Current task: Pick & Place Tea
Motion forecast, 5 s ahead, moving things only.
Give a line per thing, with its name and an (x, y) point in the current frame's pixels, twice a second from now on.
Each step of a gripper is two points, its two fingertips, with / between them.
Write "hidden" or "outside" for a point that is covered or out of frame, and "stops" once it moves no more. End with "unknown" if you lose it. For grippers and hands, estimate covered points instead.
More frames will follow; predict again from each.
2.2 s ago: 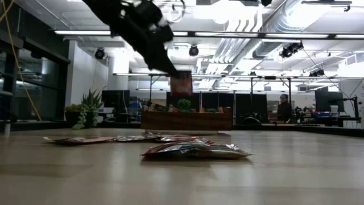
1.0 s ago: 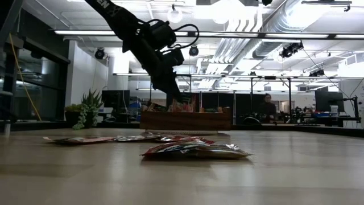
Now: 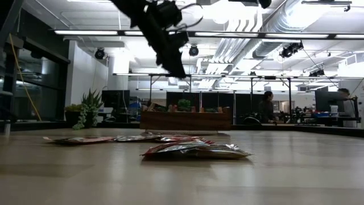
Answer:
robot's left gripper: (182, 78)/(185, 77) (160, 33)/(163, 30) outside (157, 12)/outside (150, 79)/(150, 78) (154, 119)/(154, 119) (163, 120)/(163, 120) (156, 138)/(156, 138) (159, 150)/(159, 150) stops
robot's right gripper: outside (232, 4)/(232, 12) (253, 14)/(246, 23) outside outside/(265, 5) (332, 56)/(295, 71) (251, 109)/(226, 99) (235, 120)/(217, 109) (232, 119)/(216, 108) (232, 147)/(212, 127) (213, 164)/(197, 142)

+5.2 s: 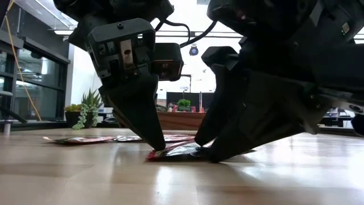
red tea packet with barcode: (180, 151) (166, 128) (167, 115) (189, 101) (220, 81) (244, 70) (234, 73) (203, 76) (187, 91) (184, 102) (187, 105)
beige foil tea packet: (221, 150) (212, 122) (221, 130) (230, 143) stops
robot's left gripper: (157, 151)/(157, 151) (156, 151)/(156, 151) (156, 150)/(156, 150) (156, 116)/(156, 116) (151, 33)/(151, 33) (117, 25)/(117, 25) (116, 31)/(116, 31) (130, 16)/(130, 16) (134, 7)/(134, 7) stops
robot's right gripper: (210, 163)/(199, 149) (190, 129)/(190, 129) (171, 81)/(171, 81) (193, 77)/(193, 77) (231, 51)/(231, 51) (252, 42)/(252, 42) (233, 55)/(233, 55) (209, 65)/(209, 65) (190, 77)/(190, 77) (189, 90)/(189, 90) (191, 93)/(191, 93)

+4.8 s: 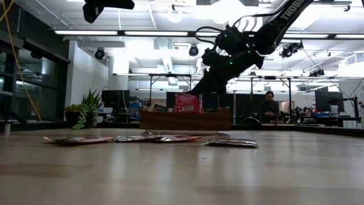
red tea packet with barcode: (187, 105) (187, 105) (185, 112) (185, 113) (185, 113) (185, 116) stops
robot's left gripper: (134, 6)/(134, 6) (133, 6)/(133, 6) (133, 7)/(133, 7) (133, 5)/(133, 5) (133, 5)/(133, 5) (133, 5)/(133, 5) (132, 6)/(132, 6) (136, 15)/(136, 15) (137, 35)/(137, 34) (134, 36)/(134, 36) (132, 35)/(132, 35)
robot's right gripper: (191, 92)/(191, 92) (191, 93)/(191, 93) (189, 102)/(189, 102) (189, 103)/(189, 103) (188, 93)/(189, 95) (188, 83)/(190, 86) (203, 61)/(203, 66) (226, 70)/(225, 75) (237, 98)/(234, 102) (231, 125)/(228, 127) (218, 117)/(216, 121)

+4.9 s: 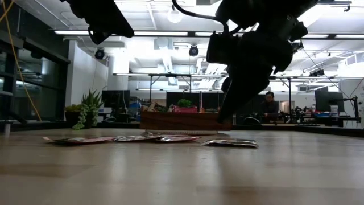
beige foil tea packet: (230, 143) (228, 143) (219, 142) (216, 141) (216, 137) (220, 124) (215, 130) (212, 134) stops
robot's left gripper: (132, 35)/(132, 35) (131, 35)/(131, 35) (128, 38)/(128, 38) (125, 41)/(125, 41) (122, 43)/(122, 43) (122, 43)/(122, 43) (136, 41)/(136, 41) (152, 46)/(152, 46) (179, 65)/(179, 65) (192, 98)/(192, 98) (198, 100)/(200, 97)
robot's right gripper: (219, 117)/(217, 121) (222, 138)/(219, 139) (219, 156)/(220, 154) (221, 157)/(223, 157) (223, 157)/(223, 157) (221, 124)/(221, 124) (205, 75)/(205, 75) (209, 84)/(210, 84) (217, 92)/(219, 94) (227, 111)/(230, 113) (229, 115)/(231, 117)

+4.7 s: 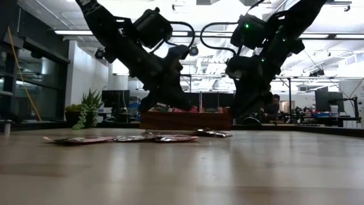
robot's left gripper: (190, 109)/(190, 109) (199, 101)/(205, 92) (198, 104)/(206, 93) (197, 108)/(206, 97) (183, 125)/(194, 115) (191, 131)/(202, 121) (202, 137)/(214, 127) (200, 137)/(211, 128) (200, 136)/(211, 127) (200, 136)/(210, 128) (204, 133)/(205, 133)
robot's right gripper: (230, 115)/(232, 117) (228, 113)/(230, 116) (225, 115)/(225, 115) (225, 132)/(225, 132) (224, 137)/(224, 137) stops

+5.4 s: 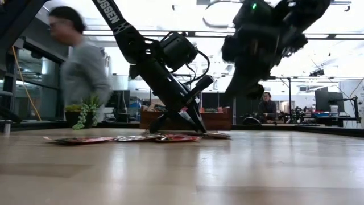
beige foil tea packet: (212, 136) (214, 108) (184, 93) (168, 85) (166, 69) (165, 86) (163, 103) (158, 105) (156, 110) (158, 112) (158, 113)
robot's left gripper: (205, 132)/(205, 132) (211, 94)/(211, 94) (187, 69)/(187, 69) (171, 78)/(171, 78) (164, 58)/(164, 58) (163, 73)/(163, 73) (164, 91)/(164, 91) (158, 92)/(158, 92) (156, 97)/(156, 97) (159, 92)/(160, 92) (158, 87)/(160, 85)
robot's right gripper: (223, 100)/(223, 100) (240, 56)/(240, 56) (241, 48)/(241, 48) (235, 47)/(235, 47) (234, 49)/(234, 49) (234, 50)/(234, 50) (234, 49)/(234, 49) (233, 47)/(233, 48) stops

